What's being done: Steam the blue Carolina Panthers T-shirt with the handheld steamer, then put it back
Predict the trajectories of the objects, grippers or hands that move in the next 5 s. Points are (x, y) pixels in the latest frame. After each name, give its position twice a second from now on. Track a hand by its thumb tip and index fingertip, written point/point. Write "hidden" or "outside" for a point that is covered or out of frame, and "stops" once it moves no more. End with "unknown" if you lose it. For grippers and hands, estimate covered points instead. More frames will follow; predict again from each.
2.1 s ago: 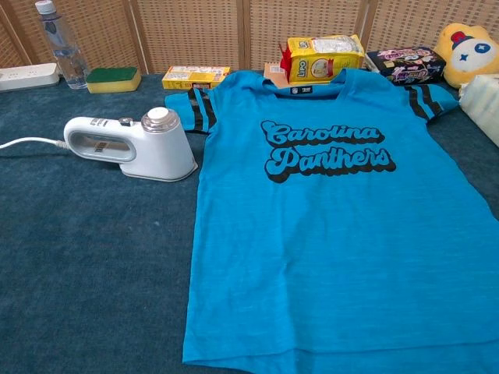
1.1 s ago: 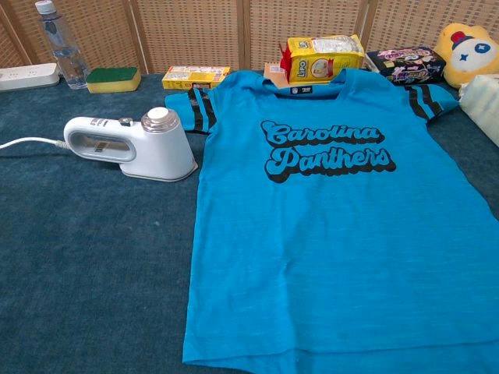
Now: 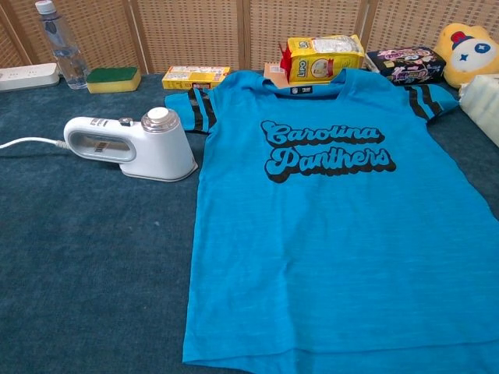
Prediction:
right robot hand: outside outside outside (497, 280)/(493, 230) (497, 283)/(478, 233) (497, 285)/(459, 236) (497, 288)/(451, 248) (497, 288)/(461, 262) (495, 285)/(465, 270) (494, 286)/(465, 270) (495, 280)/(465, 263)

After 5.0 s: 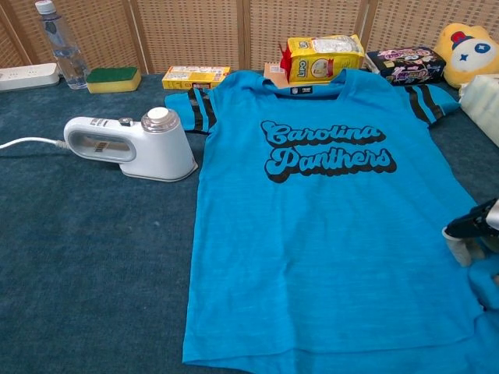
white handheld steamer: (136, 146) (136, 146) (136, 146) (137, 145) (142, 142) (143, 142) (141, 143) (131, 147) (120, 145) (126, 134) (172, 135)
left robot hand: outside (16, 134)/(61, 67) (67, 139)/(105, 77) (97, 144)/(130, 88) (115, 137)/(147, 94) (126, 140)/(154, 109) (126, 139)/(143, 117) (118, 142)/(129, 126) (107, 140)/(118, 122) (108, 127)/(121, 105) (153, 128)/(168, 102)
right robot hand: (495, 280)/(465, 263) (497, 273)/(472, 258) (497, 266)/(475, 251) (497, 263)/(480, 248) (497, 259)/(488, 244) (497, 257)/(492, 242) (497, 258)/(495, 243) (497, 257)/(497, 242) (497, 257)/(497, 242) (497, 257)/(497, 241) (497, 256)/(492, 240)

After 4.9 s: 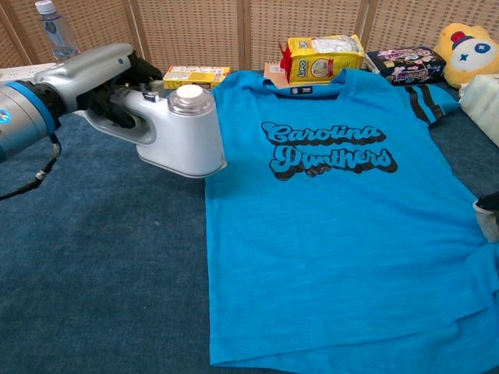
white handheld steamer: (160, 129) (218, 157) (253, 181) (284, 194) (280, 193) (259, 185) (289, 197) (297, 199) (276, 186) (263, 184) (254, 195)
left robot hand: (142, 123)/(157, 97) (198, 147)/(212, 123) (230, 169)/(246, 148) (261, 186)/(277, 162) (256, 183)/(271, 160) (231, 173)/(245, 152) (264, 188)/(281, 164) (269, 187)/(284, 164) (247, 171)/(260, 150) (236, 172)/(252, 149) (225, 192)/(243, 168)

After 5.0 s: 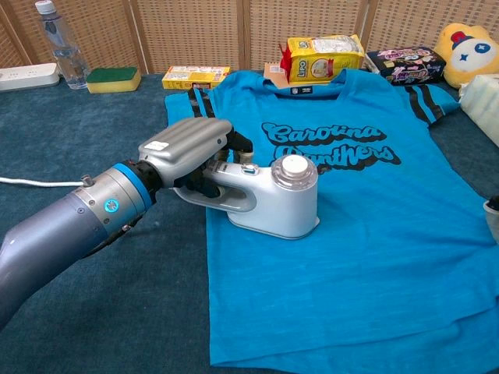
white handheld steamer: (254, 195) (256, 219) (261, 218) (261, 201) (259, 186) (257, 182) (266, 195) (278, 207) (281, 204) (271, 186) (267, 184)
left robot hand: (225, 192)/(243, 168) (222, 212)/(245, 186) (228, 202)/(248, 178) (237, 180)/(250, 158) (238, 159)/(247, 138) (236, 156)/(245, 135) (240, 173)/(253, 151) (250, 188)/(267, 165) (254, 188)/(273, 166) (245, 173)/(262, 150) (241, 173)/(256, 149)

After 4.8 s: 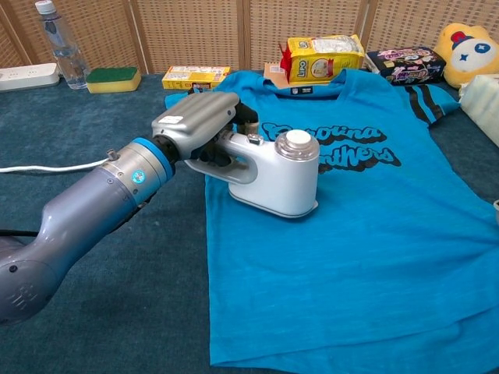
white handheld steamer: (260, 171) (277, 202) (284, 217) (277, 208) (266, 189) (264, 181) (297, 204) (301, 209) (251, 176) (187, 145) (136, 131)
left robot hand: (237, 161)/(250, 137) (248, 191)/(265, 166) (252, 205)/(271, 180) (247, 193)/(264, 170) (239, 173)/(252, 150) (238, 169)/(249, 146) (268, 190)/(284, 166) (269, 194)/(285, 169) (224, 162)/(237, 136) (163, 134)/(174, 107) (114, 122)/(122, 97)

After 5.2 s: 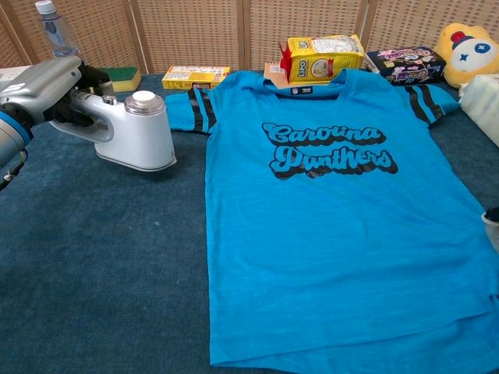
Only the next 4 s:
white handheld steamer: (121, 129) (131, 138) (135, 142) stops
left robot hand: (100, 122)/(108, 97) (112, 133)/(118, 111) (118, 140)/(131, 98) (112, 141)/(129, 76) (97, 137)/(107, 59) (66, 127)/(71, 41) (0, 125)/(5, 45) outside outside
right robot hand: (497, 269)/(497, 253) (497, 268)/(497, 252) (497, 265)/(497, 250) (497, 264)/(497, 248) (497, 263)/(497, 245) (497, 261)/(497, 234) (497, 249)/(486, 196) outside outside

